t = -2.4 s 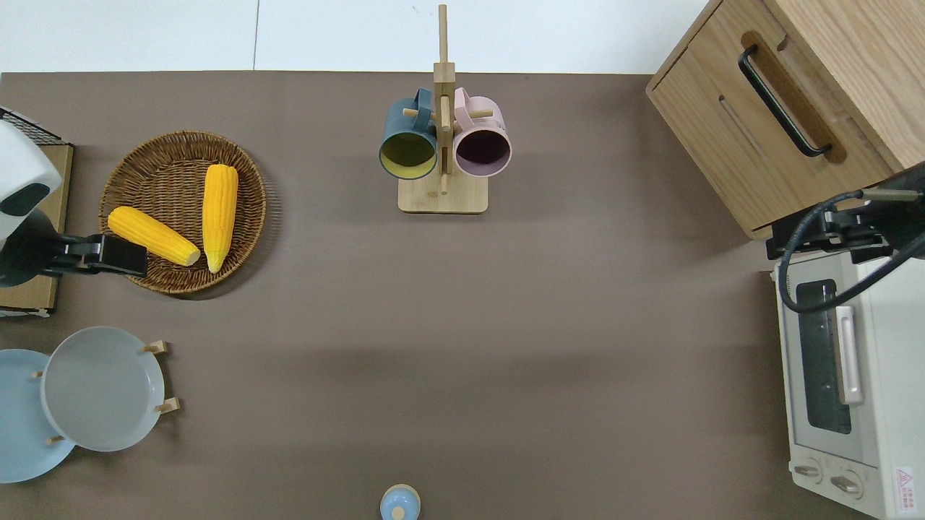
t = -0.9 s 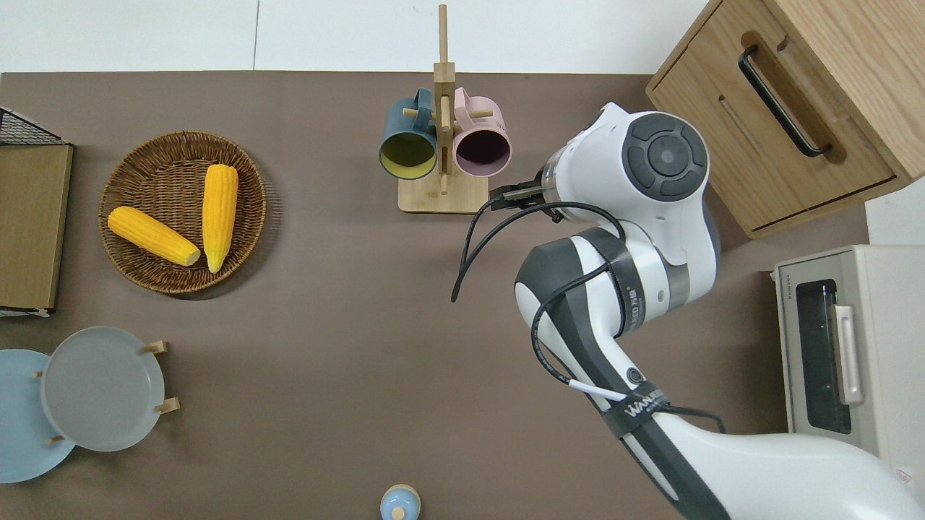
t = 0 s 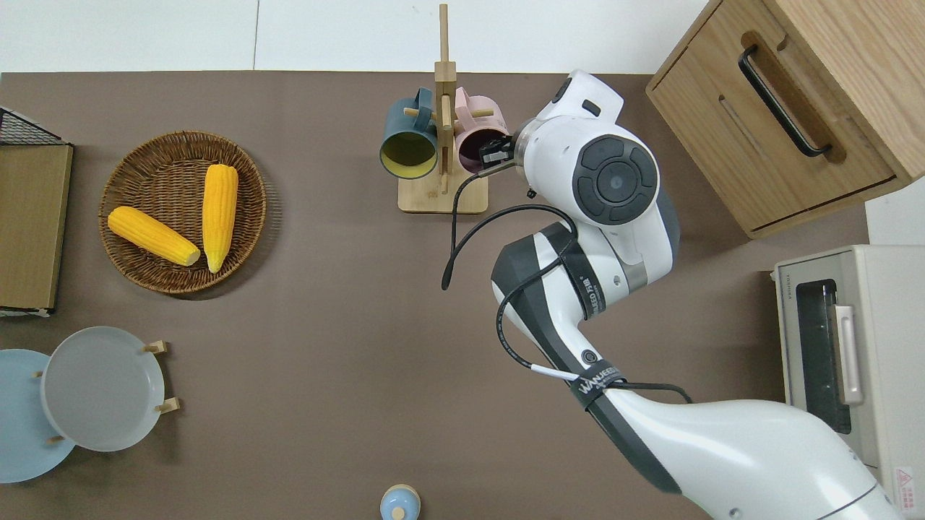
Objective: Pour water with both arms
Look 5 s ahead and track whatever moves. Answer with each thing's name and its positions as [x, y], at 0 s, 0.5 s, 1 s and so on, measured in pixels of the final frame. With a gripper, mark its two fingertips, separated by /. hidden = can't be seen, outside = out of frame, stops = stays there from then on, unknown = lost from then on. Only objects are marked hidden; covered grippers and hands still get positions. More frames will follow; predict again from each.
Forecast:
pink mug: [481, 136] [483, 130] [490, 125] [530, 121] [582, 132] [606, 204] [536, 290] [414, 328] [359, 335] [346, 335] [344, 334]
white and steel bottle: hidden hidden hidden hidden hidden hidden [0, 218] [14, 240] [47, 268] [73, 290] [86, 300]
left gripper: outside outside outside outside outside outside outside [3, 266]/[25, 221] [50, 302]/[72, 258] [87, 328]/[111, 285] [102, 339]/[125, 296]
right gripper: [487, 150]/[507, 143] [488, 146]/[509, 140] [494, 142]/[516, 136] [537, 138]/[558, 131] [590, 147]/[610, 138] [613, 209]/[634, 201] [541, 286]/[562, 281] [418, 324]/[439, 319] [362, 330]/[382, 326] [346, 327]/[375, 323] [354, 316]/[389, 312]

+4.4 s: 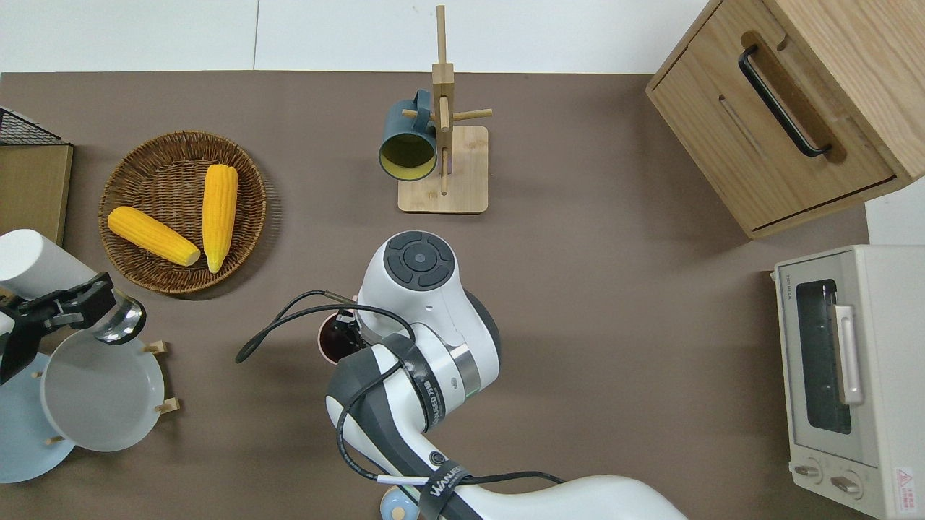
white and steel bottle: [72, 289] [78, 296] [131, 322] [187, 350] [239, 377] [279, 394] [296, 395] [311, 391] [322, 389] [323, 393] [324, 397]
left gripper: [85, 326]/[110, 283] [95, 335]/[117, 291] [142, 362]/[170, 322] [193, 392]/[227, 354] [240, 420]/[280, 384] [276, 431]/[319, 405] [291, 428]/[334, 405] [302, 417]/[347, 397] [308, 409]/[356, 394] [308, 408]/[357, 397] [307, 407]/[358, 401]
right gripper: [348, 329]/[376, 325] [338, 320]/[373, 317] [459, 298]/[484, 288] [590, 275]/[603, 258] [719, 255]/[723, 233] [797, 267]/[800, 246] [806, 272]/[809, 251] [799, 274]/[802, 252] stops

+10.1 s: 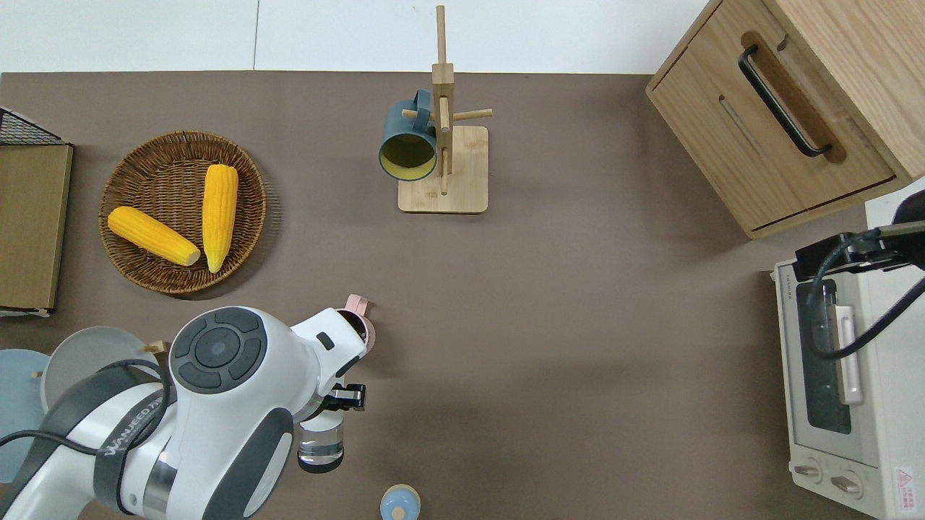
white and steel bottle: [322, 400] [326, 399] [330, 395] [320, 392] [274, 367] [181, 311] [87, 255] [4, 207] hidden hidden hidden
left gripper: [303, 393]/[358, 397] [306, 397]/[360, 397] [313, 407]/[364, 401] [305, 411]/[355, 398] [266, 389]/[311, 369] [187, 340]/[224, 311] [102, 287]/[129, 250] [0, 224]/[10, 189] outside outside outside

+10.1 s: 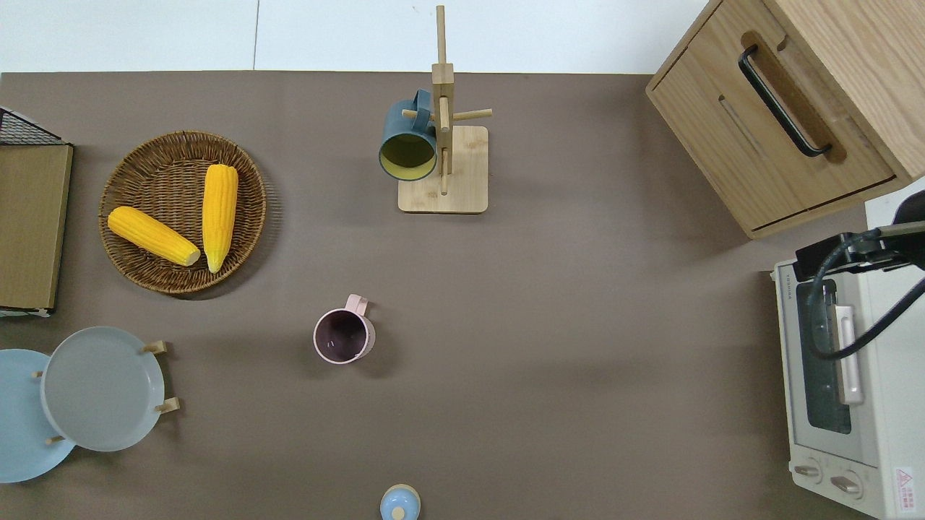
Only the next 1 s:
left gripper: outside [85, 230]/[86, 217] [139, 237]/[140, 222]

